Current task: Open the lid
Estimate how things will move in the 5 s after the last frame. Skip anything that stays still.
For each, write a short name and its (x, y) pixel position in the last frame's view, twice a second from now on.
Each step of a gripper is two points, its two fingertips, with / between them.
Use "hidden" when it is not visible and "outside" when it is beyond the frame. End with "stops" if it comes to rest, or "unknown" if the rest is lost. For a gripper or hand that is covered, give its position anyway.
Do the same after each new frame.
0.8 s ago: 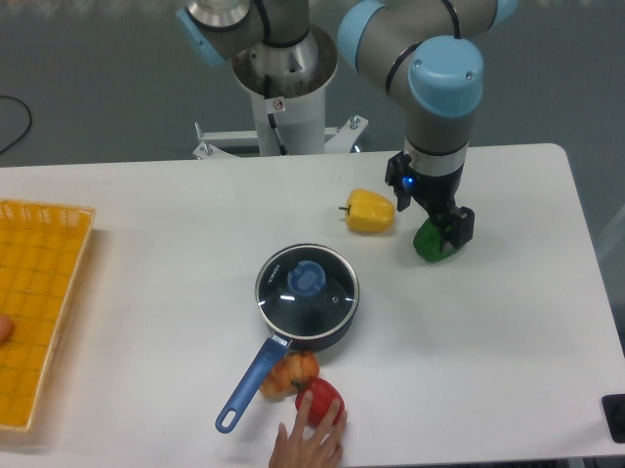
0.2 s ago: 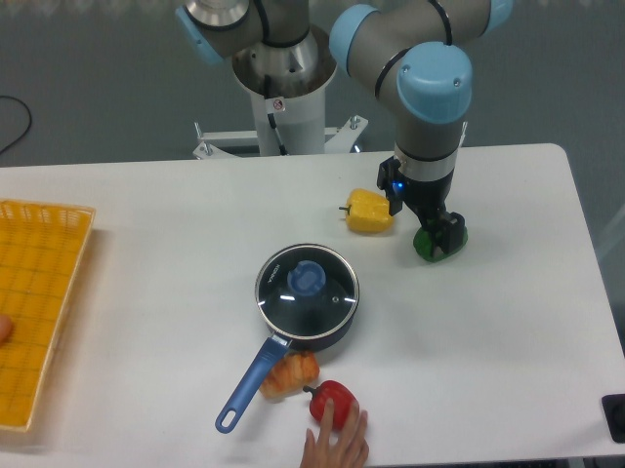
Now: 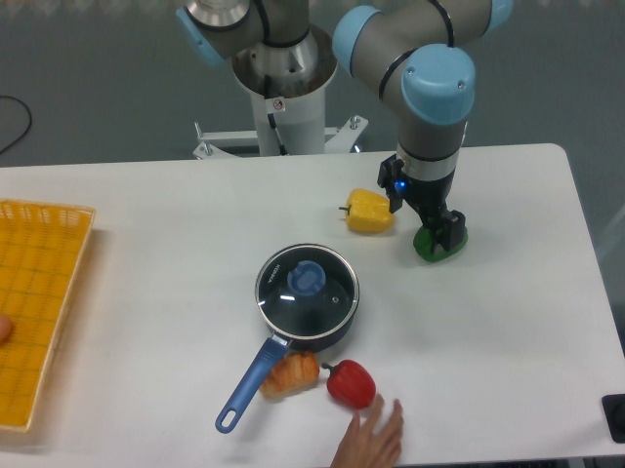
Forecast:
gripper: (437, 249)/(398, 211) (428, 244)/(388, 208) (408, 246)/(359, 220) (365, 272)/(320, 242) (343, 297)/(302, 264) (331, 295)/(291, 263) (327, 295)/(287, 263) (325, 293)/(287, 262) (319, 291)/(290, 267) (320, 292)/(291, 268) (319, 292)/(295, 272)

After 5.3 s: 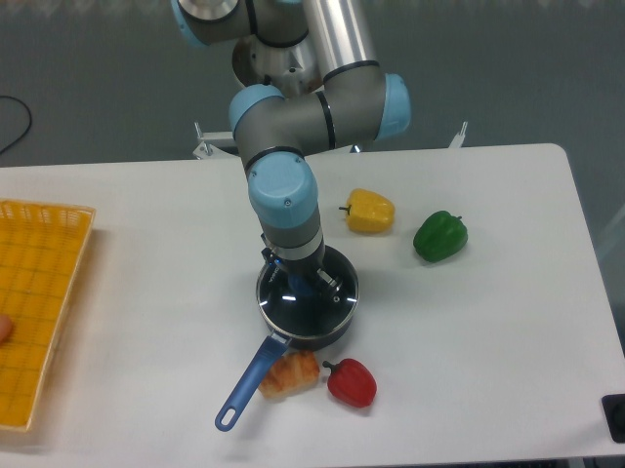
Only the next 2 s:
glass lid with blue knob: (307, 290) (307, 290) (310, 288) (324, 286) (337, 283)
gripper: (317, 291)/(296, 273) (316, 290)/(298, 274) (318, 288)/(301, 274) (333, 284)/(315, 269) (348, 278)/(330, 263)

